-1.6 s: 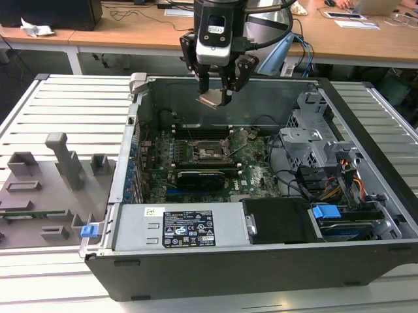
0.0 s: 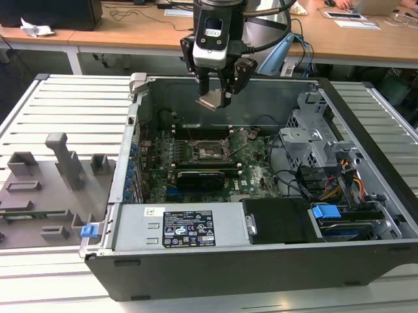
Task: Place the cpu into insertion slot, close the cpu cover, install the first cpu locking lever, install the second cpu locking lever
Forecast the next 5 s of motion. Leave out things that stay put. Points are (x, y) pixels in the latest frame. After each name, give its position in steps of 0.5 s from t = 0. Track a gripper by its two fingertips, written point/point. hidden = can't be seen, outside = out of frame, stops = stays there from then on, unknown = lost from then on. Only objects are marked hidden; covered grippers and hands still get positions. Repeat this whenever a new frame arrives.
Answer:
gripper: (222, 115)/(204, 105) (222, 116)/(204, 106) (222, 116)/(204, 106) (222, 118)/(205, 107) (222, 120)/(207, 108) (222, 121)/(207, 109) stops

